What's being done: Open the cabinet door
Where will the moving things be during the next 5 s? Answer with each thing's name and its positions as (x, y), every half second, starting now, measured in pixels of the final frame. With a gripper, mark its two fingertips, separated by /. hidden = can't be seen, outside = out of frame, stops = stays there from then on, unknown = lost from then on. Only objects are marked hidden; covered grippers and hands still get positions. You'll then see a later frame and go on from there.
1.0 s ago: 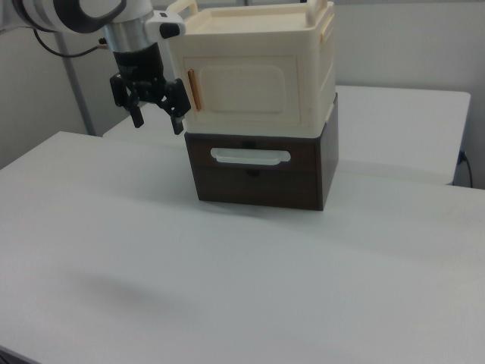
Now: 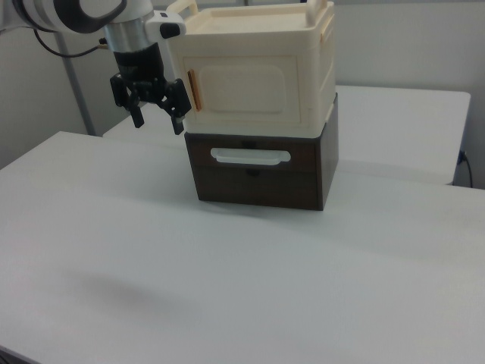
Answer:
cream cabinet door with orange handle: (242, 91) (242, 91) (242, 91) (242, 91) (242, 91) (242, 91) (242, 93) (242, 95) (241, 98) (247, 104) (254, 110)
gripper: (179, 132)/(143, 126) (182, 133)/(145, 128) (184, 113)/(149, 108) (192, 85)/(169, 82) (199, 79)/(182, 77) (202, 78)/(186, 76) (194, 76)/(189, 76) (191, 83)/(185, 82) (185, 98)/(179, 97) (205, 118)/(180, 110) (244, 133)/(211, 121)

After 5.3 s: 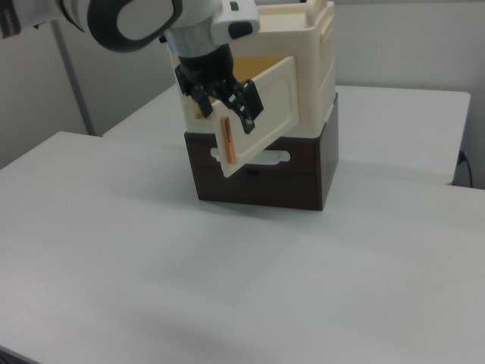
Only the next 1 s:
gripper: (249, 130)/(211, 116) (232, 122)/(193, 108) (180, 117)/(142, 102)

